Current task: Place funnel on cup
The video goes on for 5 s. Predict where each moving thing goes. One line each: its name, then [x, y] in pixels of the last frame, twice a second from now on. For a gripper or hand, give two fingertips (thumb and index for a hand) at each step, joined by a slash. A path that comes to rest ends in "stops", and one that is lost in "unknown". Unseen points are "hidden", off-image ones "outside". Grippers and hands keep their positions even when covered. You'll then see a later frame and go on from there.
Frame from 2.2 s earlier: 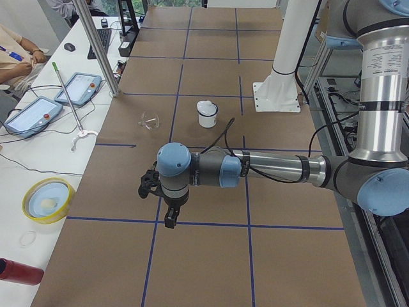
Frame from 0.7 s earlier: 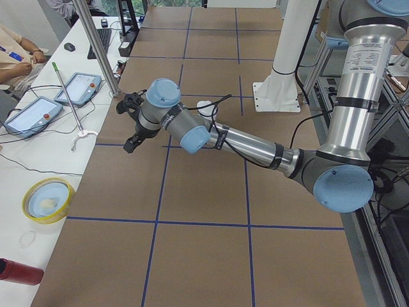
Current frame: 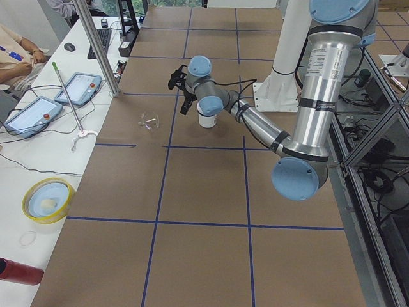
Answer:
robot's left gripper: [184, 113]/[192, 98] [206, 102]/[207, 90] [211, 105]/[211, 94] [211, 108]/[211, 98] [211, 108]/[211, 98] [211, 107]/[211, 99] [210, 108]/[211, 99] [210, 108]/[210, 101] [210, 108]/[210, 102] [209, 105]/[209, 101] [206, 104]/[207, 99]

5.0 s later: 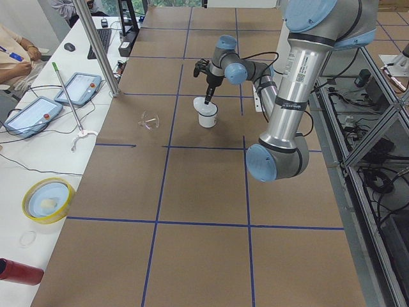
white round lid: [203, 104] [208, 115] [213, 126] [218, 135] stops
human hand on the left: [30, 64]/[31, 70] [30, 64]/[31, 70] [30, 65]/[31, 71] [31, 65]/[31, 71] [31, 65]/[31, 71] [31, 65]/[31, 71] [30, 65]/[30, 71] [30, 67]/[30, 73] [27, 85]/[28, 90] stops
robot's left gripper: [207, 105]/[208, 100] [213, 123]/[216, 119] [218, 132]/[221, 128] [221, 135]/[223, 131] [220, 137]/[222, 133] [217, 139]/[223, 128] [191, 126]/[195, 113] [174, 115]/[171, 99] [158, 117]/[151, 104] [153, 117]/[145, 107] [146, 116]/[142, 110]

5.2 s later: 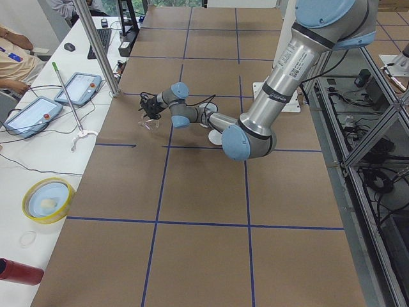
clear glass funnel: [150, 121] [149, 122] [157, 108] [166, 92] [182, 83] [191, 89] [199, 95] [205, 101] [206, 104] [207, 108] [207, 108]
robot's left gripper: [145, 117]/[140, 111] [144, 119]/[141, 114] [143, 104]/[143, 104] [156, 80]/[156, 80] [177, 77]/[177, 76] [191, 82]/[191, 82] [200, 89]/[200, 89] [205, 97]/[205, 97] [207, 101]/[207, 100] [207, 104]/[208, 100] [194, 102]/[198, 91]

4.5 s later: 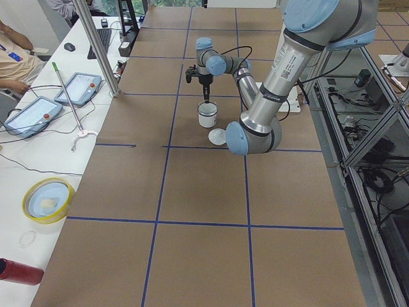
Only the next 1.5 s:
robot's left gripper: [207, 104]/[208, 100] [196, 101]/[199, 91] [168, 133]/[178, 121] [167, 203]/[177, 184]

